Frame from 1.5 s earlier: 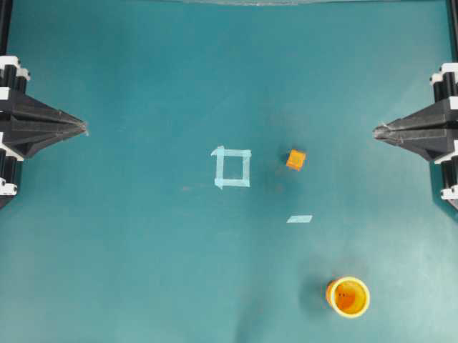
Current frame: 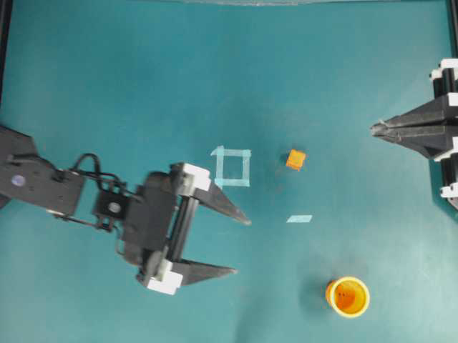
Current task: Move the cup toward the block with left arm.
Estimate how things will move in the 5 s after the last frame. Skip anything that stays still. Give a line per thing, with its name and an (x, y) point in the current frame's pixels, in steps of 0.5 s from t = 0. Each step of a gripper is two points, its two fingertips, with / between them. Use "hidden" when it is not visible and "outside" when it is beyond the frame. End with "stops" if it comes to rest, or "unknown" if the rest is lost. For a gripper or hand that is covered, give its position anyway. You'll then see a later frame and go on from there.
orange cup: (348, 297) (348, 297) (348, 297) (348, 297) (348, 297) (348, 297) (348, 297) (349, 298) (349, 300) (349, 299) (340, 235)
robot's left gripper: (249, 216)/(231, 275) (279, 231)/(263, 286) (304, 250)/(288, 302) (315, 265)/(298, 316) (330, 261)/(316, 310) (344, 270)/(329, 319) (355, 275)/(342, 323) (362, 277)/(348, 326) (360, 285)/(349, 324) (358, 283)/(347, 321) (346, 216)/(340, 256)

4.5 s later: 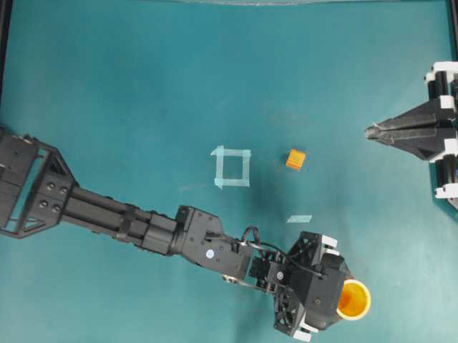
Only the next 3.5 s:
orange cup: (349, 299) (339, 232) (333, 165) (322, 133) (316, 128) (307, 131) (304, 134) (307, 136)
robot's left gripper: (358, 281)/(347, 319) (345, 212)/(339, 252) (336, 146)/(335, 185) (323, 111)/(326, 152) (319, 108)/(322, 150) (307, 110)/(309, 151) (305, 116)/(308, 155) (309, 120)/(311, 159)

